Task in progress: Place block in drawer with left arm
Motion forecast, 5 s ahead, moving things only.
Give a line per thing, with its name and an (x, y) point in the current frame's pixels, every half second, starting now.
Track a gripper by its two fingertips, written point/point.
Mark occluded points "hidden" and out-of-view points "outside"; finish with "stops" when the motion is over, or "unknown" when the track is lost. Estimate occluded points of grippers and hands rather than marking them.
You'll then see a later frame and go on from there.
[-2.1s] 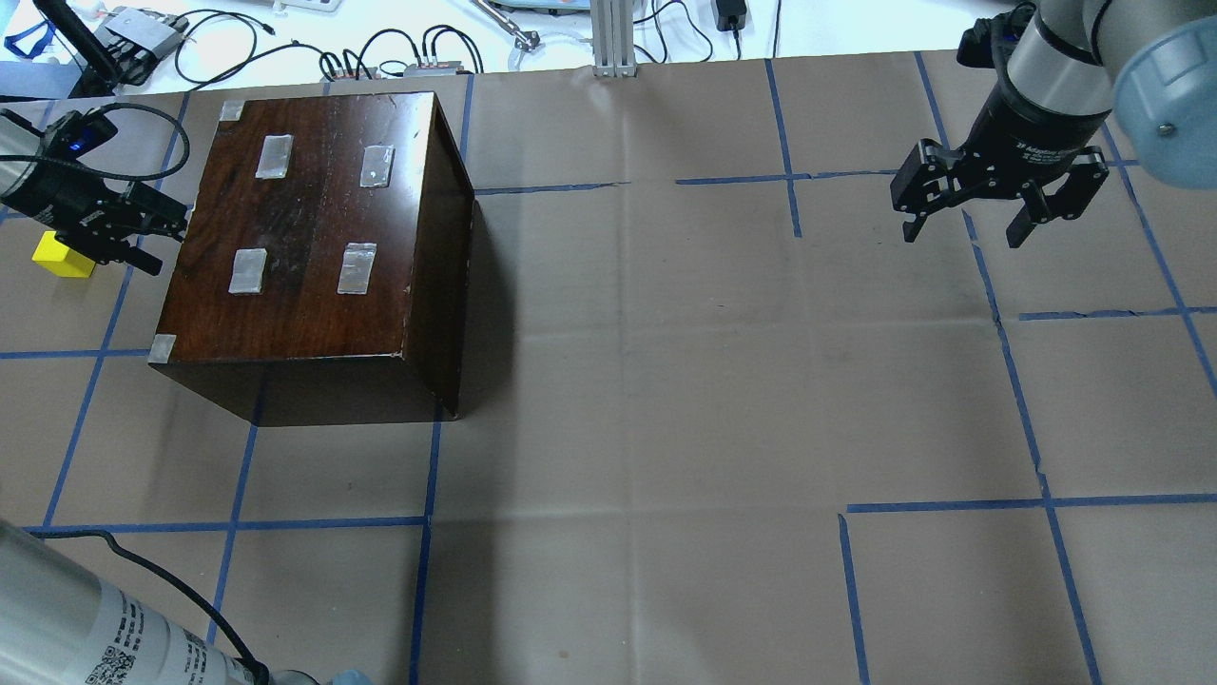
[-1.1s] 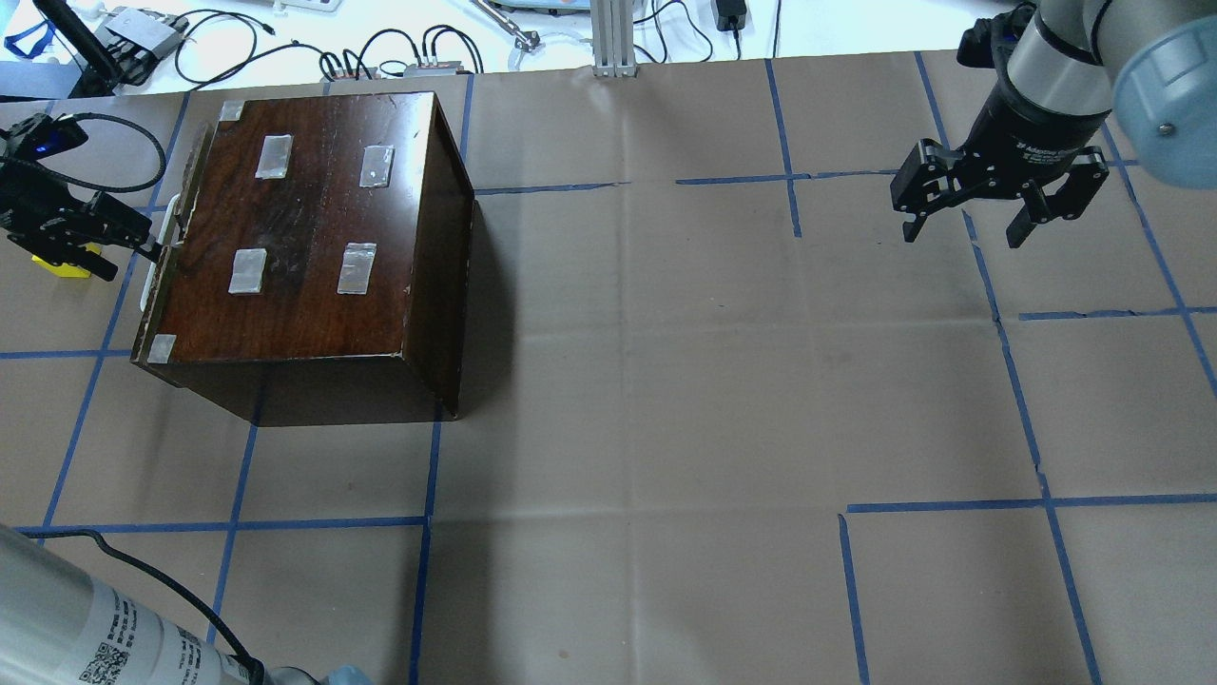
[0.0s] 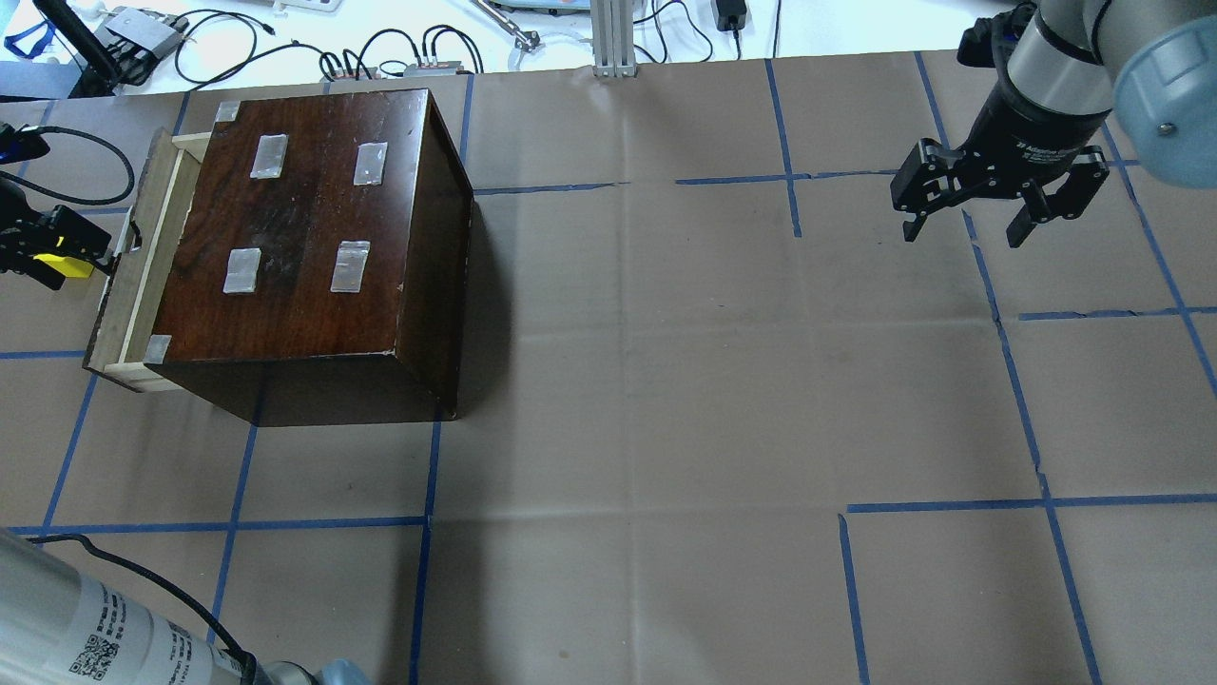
light wooden drawer: (236, 259) (219, 259) (205, 259) (189, 261) (180, 261) stops
robot's left gripper: (10, 298)/(73, 288) outside/(49, 295) outside/(33, 295) outside/(20, 297) outside/(12, 297) outside outside outside/(6, 264) outside/(20, 266) outside/(41, 268) (11, 264)/(44, 264)

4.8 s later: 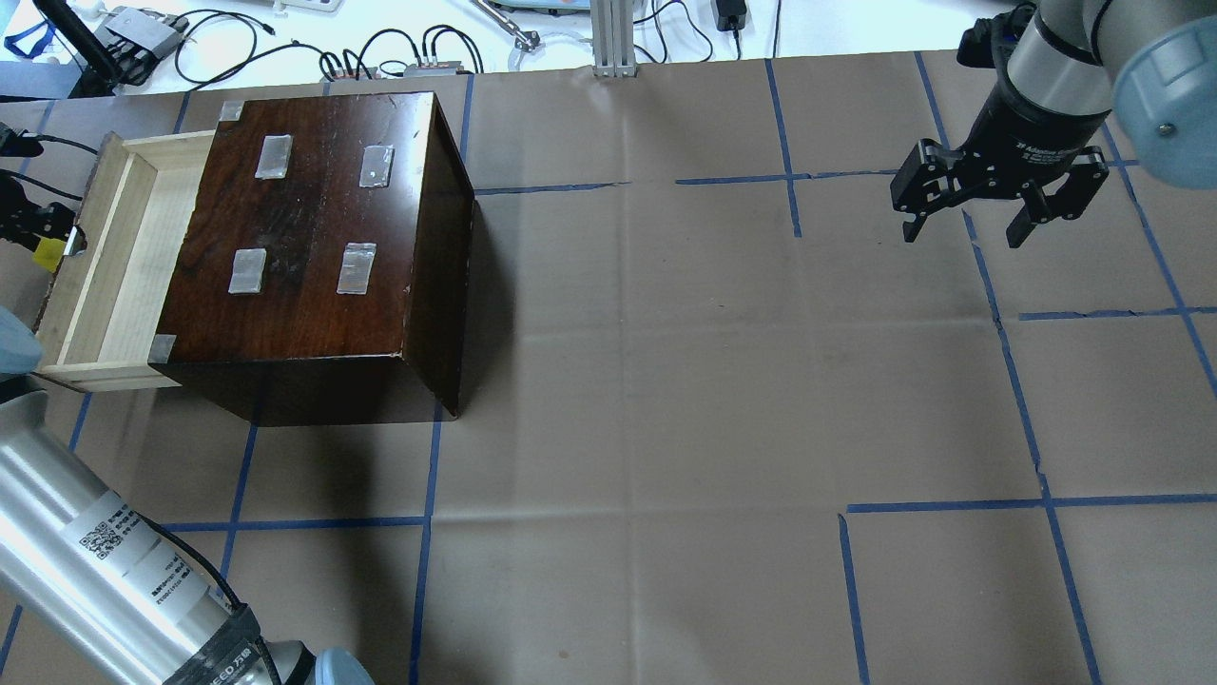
yellow block: (67, 253) (51, 248) (35, 243) (19, 238) (74, 251) (128, 262) (144, 266) stops
robot's left gripper: (7, 266)/(48, 266) outside/(7, 241) outside outside/(2, 239) (74, 272)/(115, 272) (101, 276)/(140, 273) (108, 278)/(146, 275) (95, 274)/(148, 270) (37, 229)/(107, 227) (40, 214)/(128, 205) (169, 221)/(271, 208)

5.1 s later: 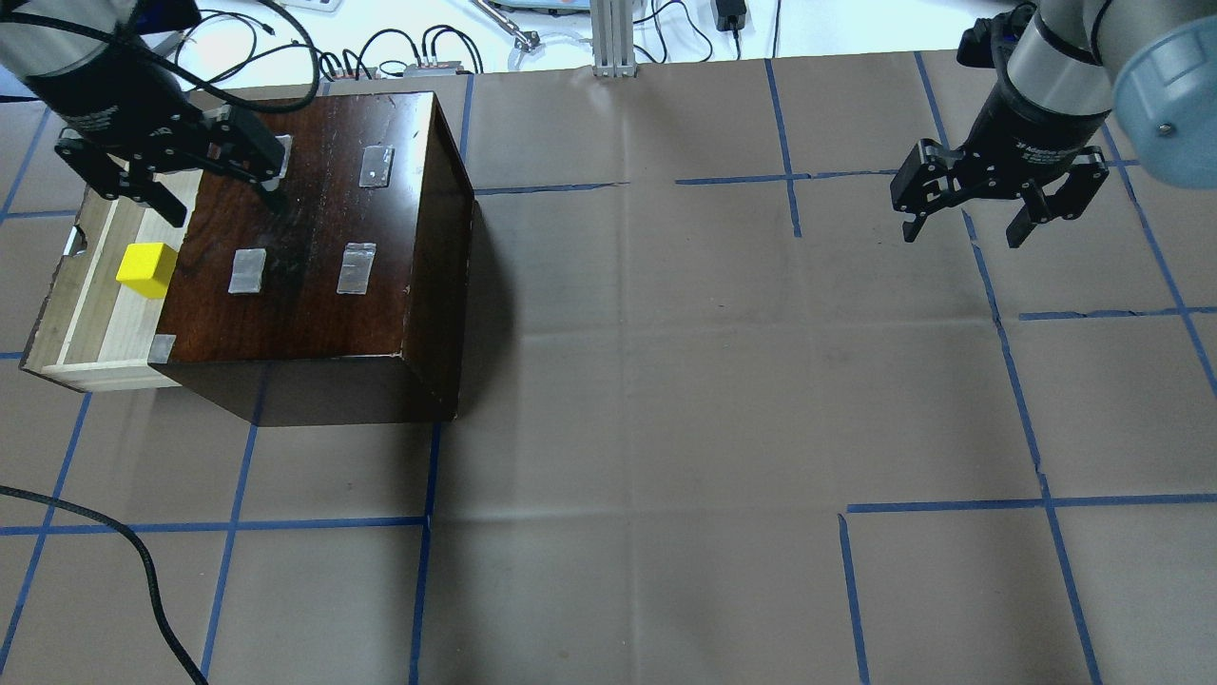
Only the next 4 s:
robot's left gripper: (199, 228)/(303, 215) (284, 261)/(387, 254) stops

